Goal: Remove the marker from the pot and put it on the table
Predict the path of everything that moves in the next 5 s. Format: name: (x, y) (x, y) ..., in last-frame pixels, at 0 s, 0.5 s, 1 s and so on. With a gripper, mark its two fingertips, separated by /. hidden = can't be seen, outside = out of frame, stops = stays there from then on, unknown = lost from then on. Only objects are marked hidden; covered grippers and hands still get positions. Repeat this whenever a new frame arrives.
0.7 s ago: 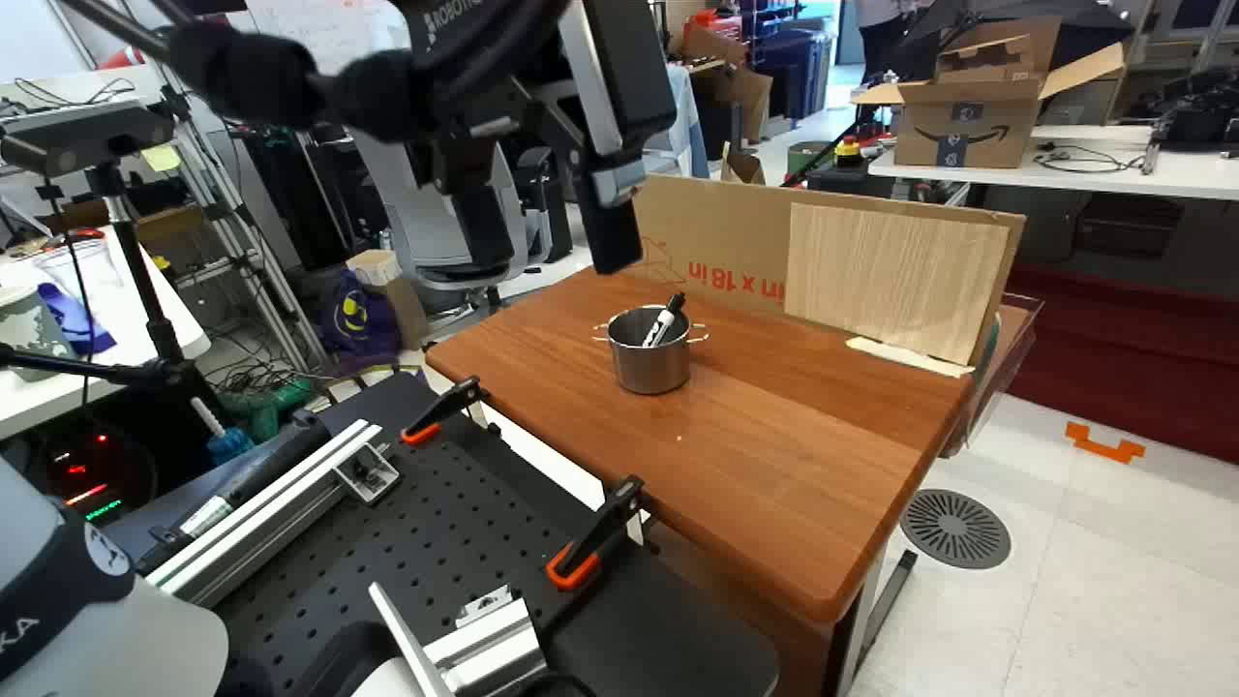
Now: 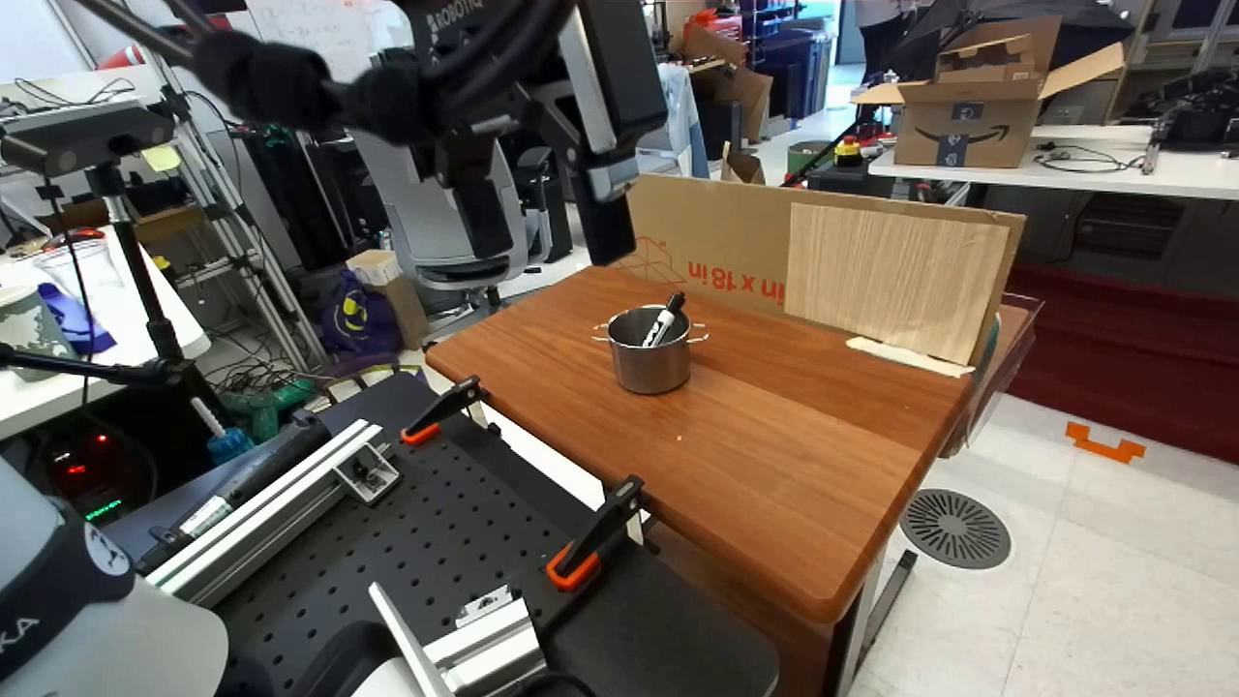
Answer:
black and white marker: (658, 331) (658, 331) (658, 331) (658, 331) (658, 331) (658, 331) (657, 329) (656, 325) (656, 288) (622, 238) (573, 275)
gripper: (618, 258)/(503, 256) (619, 223)/(532, 216) (676, 220)/(598, 214) (696, 258)/(626, 246) (694, 288)/(631, 273) (698, 307)/(639, 290) (691, 310)/(658, 300) (682, 305)/(670, 301) (690, 254)/(677, 251) (660, 194)/(648, 192) (587, 244)/(576, 242)

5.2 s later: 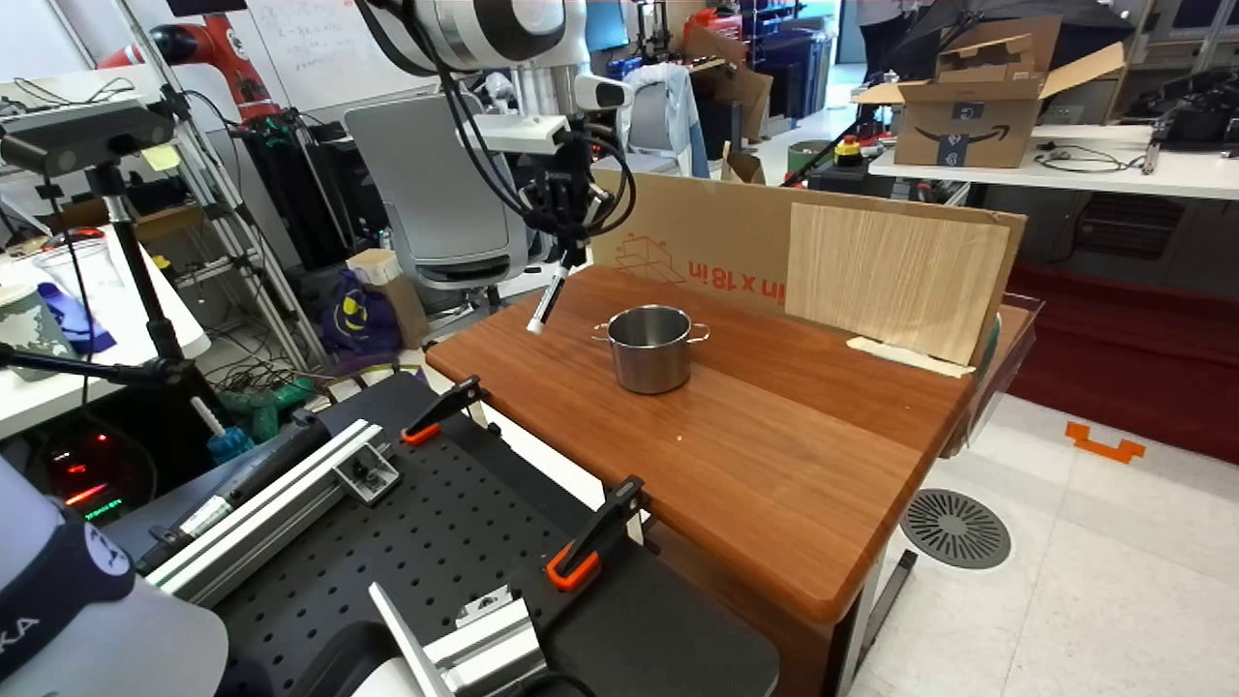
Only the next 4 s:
black and white marker: (554, 292) (562, 309) (570, 325) stops
gripper: (580, 263)/(570, 261) (596, 291)/(586, 290) (605, 305)/(595, 304) (613, 310)/(595, 307) (627, 305)/(584, 298) (629, 303)/(583, 296) (629, 273)/(582, 268) (601, 223)/(551, 221) (595, 225)/(544, 223)

